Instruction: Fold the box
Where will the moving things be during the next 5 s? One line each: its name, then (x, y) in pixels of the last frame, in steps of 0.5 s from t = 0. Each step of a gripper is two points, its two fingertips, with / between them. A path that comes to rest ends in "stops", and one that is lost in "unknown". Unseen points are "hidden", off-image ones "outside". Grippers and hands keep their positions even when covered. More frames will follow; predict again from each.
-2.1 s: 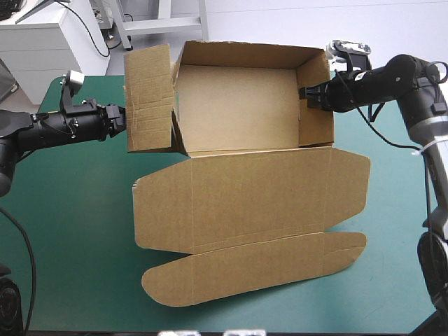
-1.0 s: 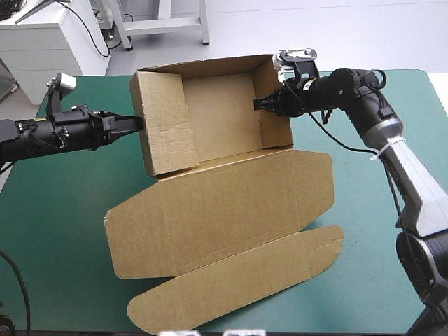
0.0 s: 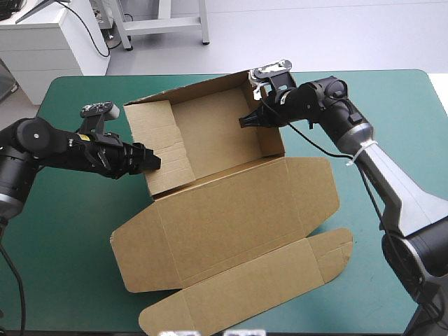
brown cardboard box: (227, 204) (208, 210) (206, 214) (205, 213) (212, 217) (221, 231) (218, 236) (216, 237) (211, 235) (209, 232) (211, 230)
left gripper: (160, 161)/(159, 166) (143, 162)/(140, 167) (133, 167)/(126, 170) (135, 160)/(128, 162) (151, 154)/(144, 156) (166, 168)/(160, 169) (166, 173)/(160, 173) (167, 175)/(160, 175) (172, 171)/(153, 170) (170, 160)/(141, 157) (147, 143)/(119, 139)
right gripper: (255, 125)/(263, 125) (243, 134)/(251, 133) (244, 138)/(252, 137) (254, 139)/(261, 138) (271, 148)/(278, 147) (273, 160)/(279, 160) (271, 169)/(278, 168) (271, 172)/(278, 171) (265, 175)/(280, 172) (261, 167)/(284, 163) (265, 148)/(288, 144)

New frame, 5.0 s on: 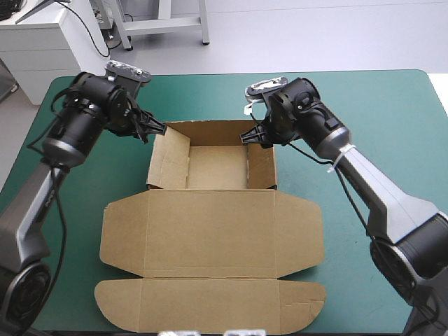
brown cardboard box: (211, 230) (211, 230) (211, 230) (211, 231) (228, 224) (253, 213) (290, 206) (332, 201) (374, 195) (382, 195) (381, 194)
left gripper: (147, 143)/(119, 139) (111, 152)/(84, 147) (98, 222)/(79, 218) (97, 260)/(84, 258) (97, 274)/(86, 273) stops
right gripper: (265, 148)/(288, 144) (270, 141)/(296, 139) (261, 156)/(285, 154) (265, 164)/(277, 163) (279, 159)/(286, 158) (299, 147)/(306, 145) (339, 145)/(344, 144) (389, 148)/(392, 148) (439, 151)/(440, 152) (447, 159)/(447, 157) outside

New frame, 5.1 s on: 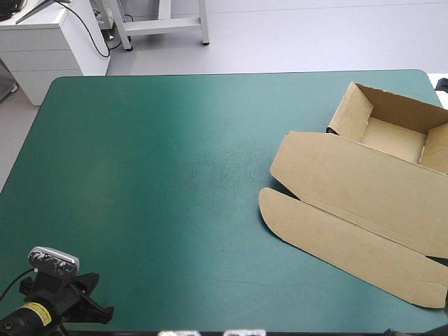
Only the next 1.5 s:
right gripper: outside outside (386, 241)/(411, 240) (375, 257)/(399, 257)

